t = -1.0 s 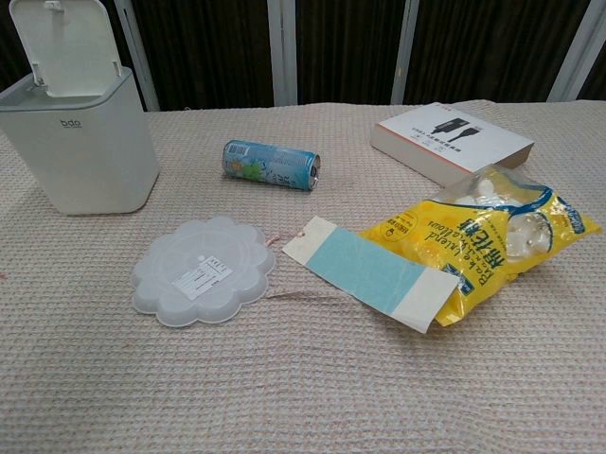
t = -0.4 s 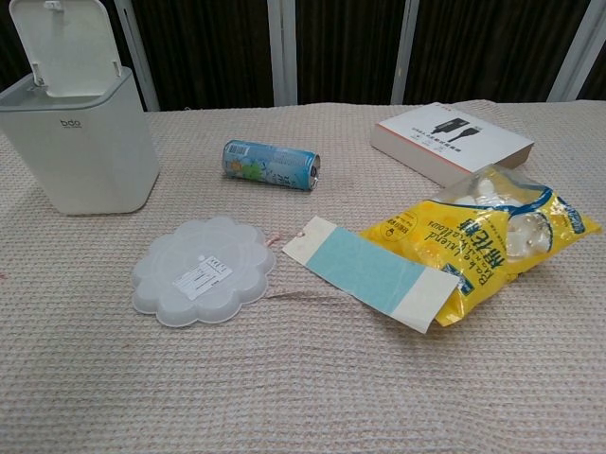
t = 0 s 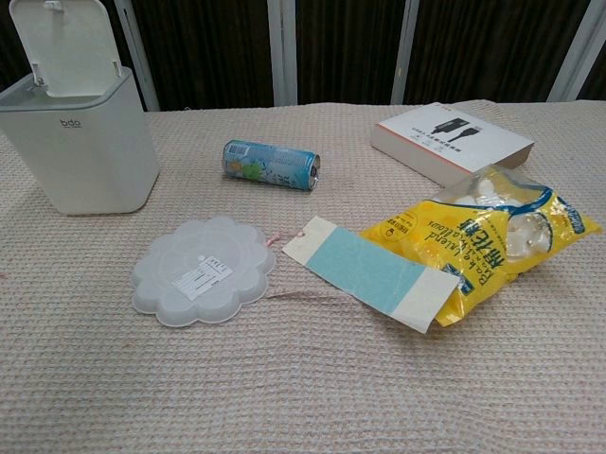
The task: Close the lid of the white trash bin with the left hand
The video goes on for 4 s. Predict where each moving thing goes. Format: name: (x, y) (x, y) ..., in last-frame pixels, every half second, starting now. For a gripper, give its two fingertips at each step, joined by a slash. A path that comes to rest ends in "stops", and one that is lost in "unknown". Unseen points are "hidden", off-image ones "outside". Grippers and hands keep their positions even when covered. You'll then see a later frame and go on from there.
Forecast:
white trash bin lid: (69, 45) (69, 45) (69, 45) (69, 45) (66, 45) (61, 52) (58, 70) (59, 85) (65, 88)
left gripper: outside outside outside (40, 19)/(36, 21) (40, 16)/(36, 18) (42, 26)/(39, 28) (48, 56)/(44, 58) (49, 87)/(46, 88) (52, 96)/(49, 97)

